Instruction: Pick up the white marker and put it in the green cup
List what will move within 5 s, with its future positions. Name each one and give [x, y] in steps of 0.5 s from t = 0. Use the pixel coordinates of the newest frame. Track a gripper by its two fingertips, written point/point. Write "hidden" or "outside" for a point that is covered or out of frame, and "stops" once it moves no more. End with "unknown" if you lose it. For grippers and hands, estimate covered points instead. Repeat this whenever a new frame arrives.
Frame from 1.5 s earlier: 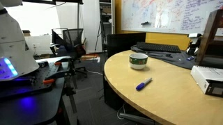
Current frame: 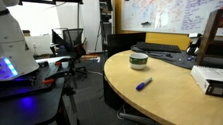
white marker with blue cap: [144, 84] [144, 84] [144, 84] [144, 84] [144, 84] [144, 84] [144, 84] [146, 83] [150, 80] [149, 74] [145, 66]
gripper: [128, 1]/[112, 10] [143, 35]/[125, 38] [152, 54]/[133, 53] [152, 53]/[133, 53] [149, 65]/[131, 62] [155, 76]/[137, 71] [151, 84]/[138, 79] [150, 83]/[146, 81] [151, 76]/[148, 76] [147, 69]/[144, 69] [142, 61]/[140, 62]

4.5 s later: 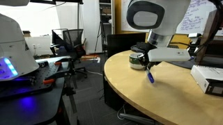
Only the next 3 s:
white marker with blue cap: [149, 75] [145, 67] [142, 56] [138, 46] [137, 50] [136, 55] [135, 59]
gripper: [148, 70]/[145, 70] [142, 62]/[140, 63] [141, 49]/[138, 49] [137, 41]/[134, 41] [133, 42]/[131, 43] [136, 46]/[133, 47] [145, 45]/[137, 47]

